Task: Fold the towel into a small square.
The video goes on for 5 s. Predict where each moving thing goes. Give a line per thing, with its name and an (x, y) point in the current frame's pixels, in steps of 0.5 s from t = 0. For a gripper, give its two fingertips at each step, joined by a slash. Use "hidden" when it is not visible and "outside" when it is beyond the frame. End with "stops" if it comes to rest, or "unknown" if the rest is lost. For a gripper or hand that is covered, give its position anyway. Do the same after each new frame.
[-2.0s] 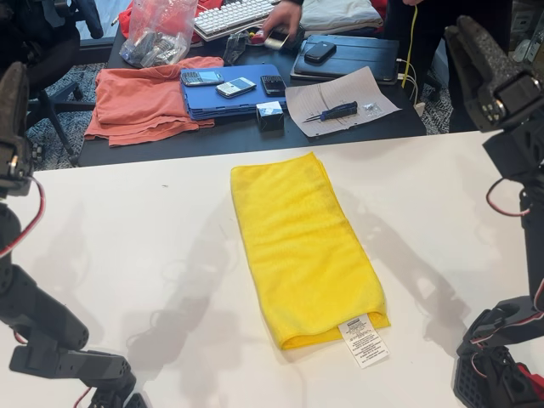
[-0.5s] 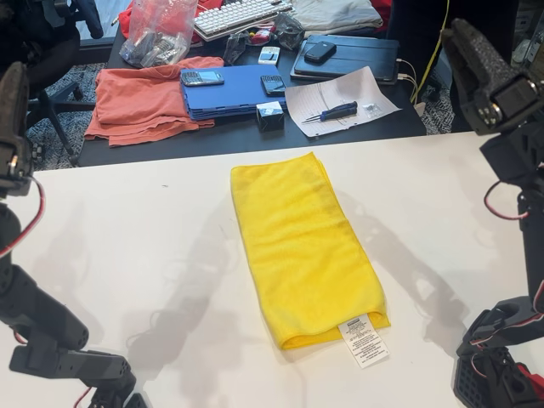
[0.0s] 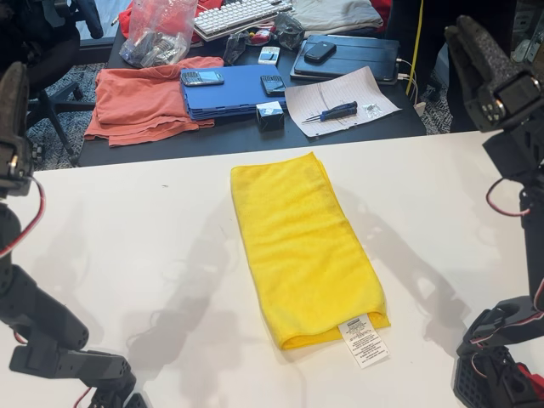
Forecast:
white keypad phone: hidden hidden hidden hidden (310, 40) (302, 55) stops
yellow charging cable: (416, 46) (412, 41) (409, 41) (404, 41) (378, 62) (371, 65) stops

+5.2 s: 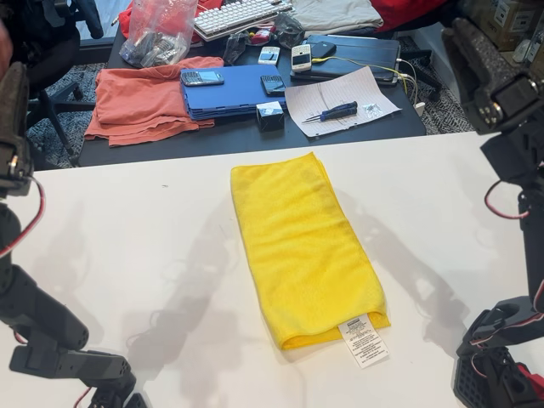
left gripper: (19, 64)/(25, 75) (19, 64)/(25, 75) (19, 64)/(25, 75) (19, 64)/(25, 75) (19, 64)/(25, 75) (19, 64)/(25, 75) (18, 64)/(24, 75) (40, 72)/(44, 83) (102, 106)/(101, 120) (147, 139)/(141, 156) (148, 141)/(141, 157)
right gripper: (457, 20)/(444, 31) (456, 20)/(443, 31) (457, 20)/(443, 31) (460, 18)/(446, 29) (462, 17)/(448, 28) (461, 18)/(448, 29) (462, 17)/(448, 28) (437, 38)/(428, 49) (379, 138)/(382, 149) (352, 267)/(366, 273) (368, 312)/(384, 315)

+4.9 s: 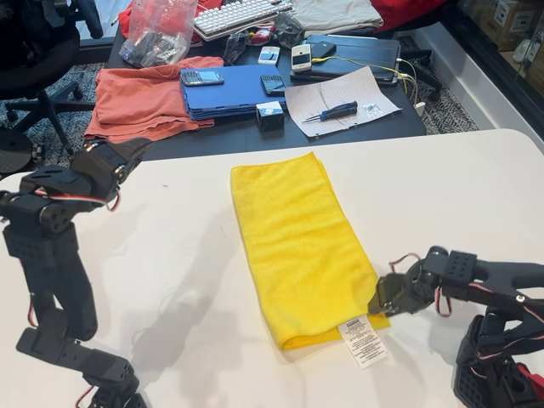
yellow towel: (304, 253) (304, 254) (303, 254) (303, 254) (303, 264) (306, 272) (310, 279) (310, 260) (311, 246) (316, 236) (317, 235)
left gripper: (149, 141)/(141, 157) (147, 140)/(140, 157) (146, 139)/(138, 157) (144, 139)/(137, 157) (144, 139)/(137, 157) (133, 138)/(126, 156) (122, 136)/(115, 156) (128, 137)/(121, 156) stops
right gripper: (369, 310)/(385, 314) (364, 317)/(381, 319) (362, 317)/(380, 319) (372, 293)/(389, 297) (365, 332)/(375, 334) (365, 310)/(373, 312) (365, 288)/(370, 291) (346, 228)/(351, 232) (348, 207)/(353, 212) (356, 198)/(363, 204) (347, 169)/(365, 184)

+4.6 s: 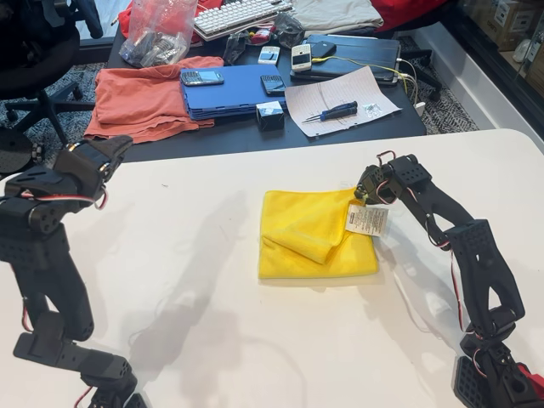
right gripper: (358, 196)/(366, 202) (344, 162)/(364, 180) (324, 197)/(348, 213) (308, 249)/(330, 256) (311, 250)/(327, 254) (312, 229)/(319, 233) (292, 199)/(298, 203) (270, 188)/(283, 196) (254, 172)/(279, 189) (275, 170)/(297, 184) (289, 189)/(296, 193)

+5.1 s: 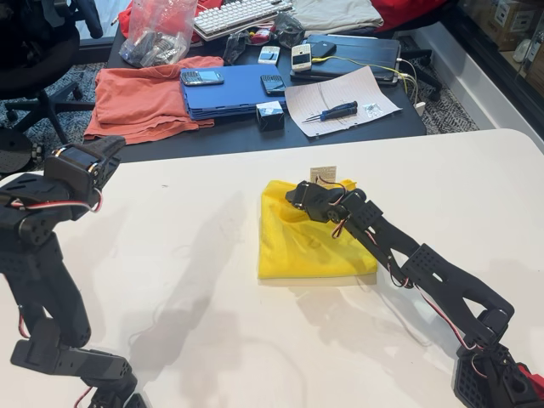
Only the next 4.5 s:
left gripper: (122, 138)/(119, 160) (116, 138)/(114, 160) (120, 140)/(117, 161) (126, 145)/(122, 165) (128, 148)/(124, 167) (127, 147)/(123, 167) (116, 141)/(114, 161) (76, 118)/(81, 136) (46, 126)/(54, 143) (77, 109)/(82, 128)
right gripper: (286, 196)/(292, 201) (284, 196)/(291, 201) (296, 196)/(302, 200) (285, 186)/(302, 197) (283, 175)/(303, 195) (305, 169)/(324, 193) (338, 155)/(357, 181) (400, 112)/(405, 136) (384, 123)/(397, 150) (386, 94)/(389, 124)

